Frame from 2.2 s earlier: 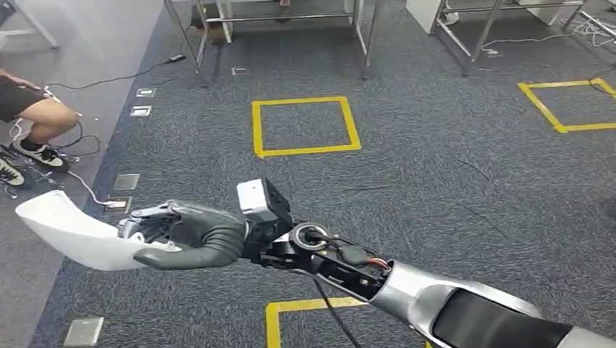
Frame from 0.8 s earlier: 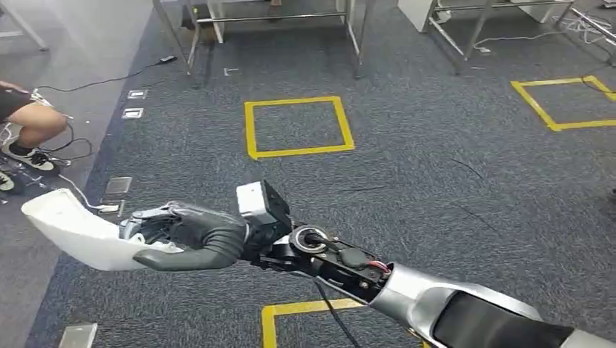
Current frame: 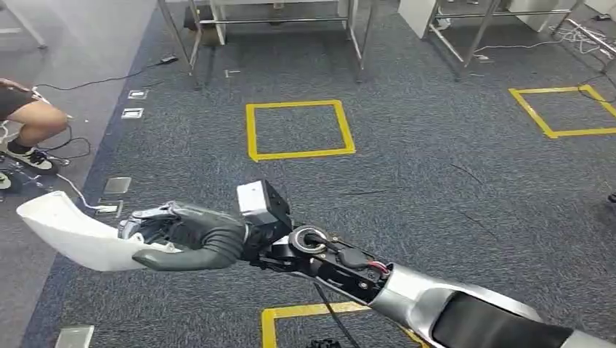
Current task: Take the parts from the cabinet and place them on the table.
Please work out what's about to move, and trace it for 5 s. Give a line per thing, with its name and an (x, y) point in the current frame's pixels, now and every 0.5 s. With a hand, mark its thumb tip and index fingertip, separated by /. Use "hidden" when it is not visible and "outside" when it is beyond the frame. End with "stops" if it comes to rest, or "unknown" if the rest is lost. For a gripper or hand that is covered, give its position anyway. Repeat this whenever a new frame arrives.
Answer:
white curved plastic part: (89, 237) (79, 239) (84, 236) (85, 234) (79, 237) (80, 237) (82, 237) (91, 230) (102, 222) (124, 200) (149, 175)
robot hand: (133, 256)/(121, 235) (123, 260)/(112, 237) (127, 256)/(115, 234) (128, 254)/(117, 232) (122, 256)/(110, 233) (123, 255)/(112, 233) (125, 255)/(113, 233) (130, 249)/(121, 226) (136, 241)/(129, 219) (160, 221)/(157, 198) (189, 198)/(189, 175)

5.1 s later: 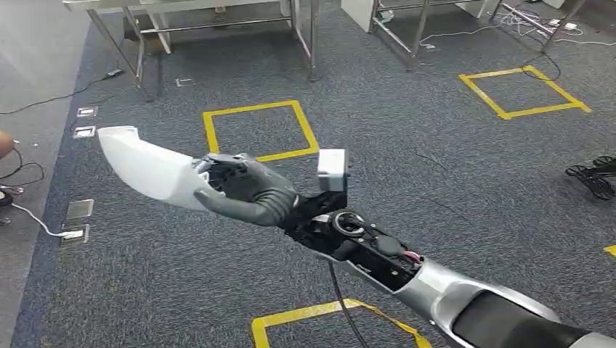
white curved plastic part: (154, 170) (161, 168) (167, 167) (173, 165) (174, 164) (175, 164) (177, 165) (179, 165) (191, 167) (184, 169) (190, 167)
robot hand: (194, 193)/(195, 170) (209, 195)/(212, 170) (224, 196)/(229, 170) (236, 197)/(243, 170) (237, 196)/(244, 169) (238, 197)/(246, 169) (240, 198)/(247, 170) (242, 199)/(250, 172) (258, 201)/(268, 174) stops

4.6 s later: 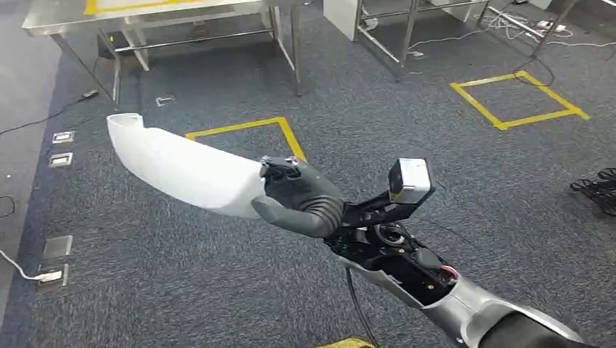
white curved plastic part: (182, 169) (192, 166) (191, 166) (192, 169) (202, 169) (206, 168) (209, 169) (205, 169) (206, 167) (199, 168) (205, 168)
robot hand: (252, 201)/(261, 174) (260, 200)/(269, 172) (257, 200)/(266, 172) (259, 201)/(269, 174) (266, 201)/(276, 173) stops

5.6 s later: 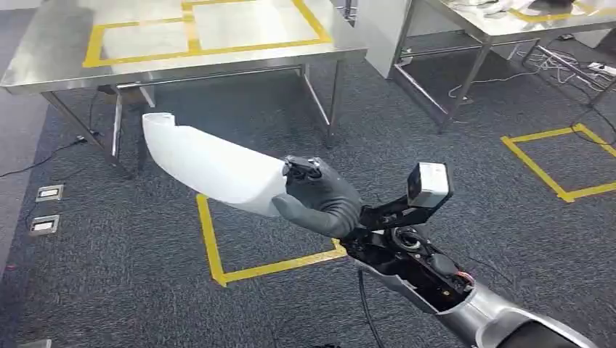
white curved plastic part: (212, 167) (201, 171) (199, 174) (202, 177) (204, 179) (192, 181) (199, 179) (192, 181) (195, 180) (192, 181) (188, 181)
robot hand: (272, 199)/(283, 172) (263, 200)/(273, 173) (261, 202)/(270, 175) (262, 203)/(271, 176) (263, 204)/(271, 178) (250, 206)/(258, 178) (255, 204)/(264, 177) (249, 204)/(258, 178) (252, 204)/(261, 177) (250, 205)/(259, 177) (246, 205)/(254, 177)

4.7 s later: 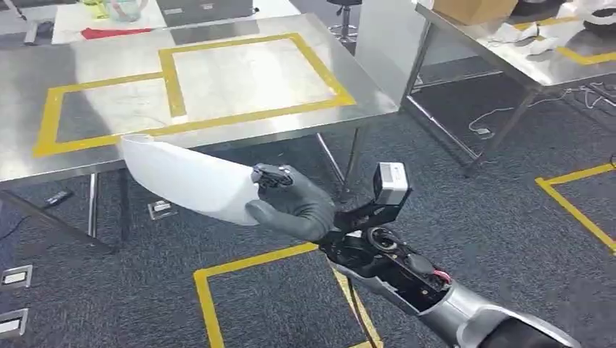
white curved plastic part: (187, 182) (189, 181) (194, 180) (200, 179) (194, 180) (204, 180) (194, 179) (204, 175) (192, 177) stops
robot hand: (245, 206)/(253, 178) (247, 204)/(255, 177) (250, 203)/(258, 176) (255, 204)/(264, 177) (250, 204)/(258, 177) (259, 204)/(268, 177) (249, 203)/(257, 176) (259, 200)/(269, 173) (249, 201)/(257, 174) stops

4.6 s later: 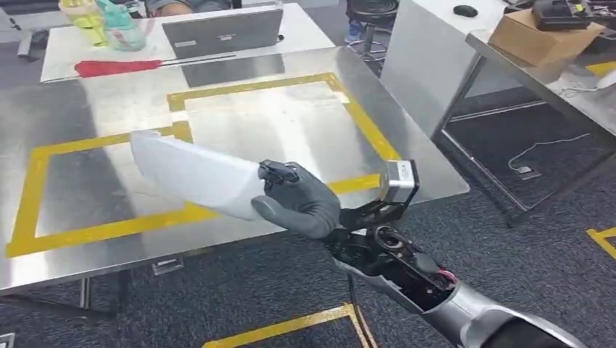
white curved plastic part: (195, 177) (192, 178) (199, 179) (190, 183) (200, 182) (188, 185) (195, 176) (192, 177) (185, 175) (175, 180) (172, 183)
robot hand: (251, 201)/(259, 174) (249, 202)/(257, 175) (256, 205)/(265, 178) (246, 207)/(254, 180) (256, 208)/(265, 181) (243, 207)/(248, 181) (231, 203)/(232, 180) (224, 205)/(223, 182) (206, 209)/(203, 191) (192, 217)/(188, 200) (190, 220)/(186, 204)

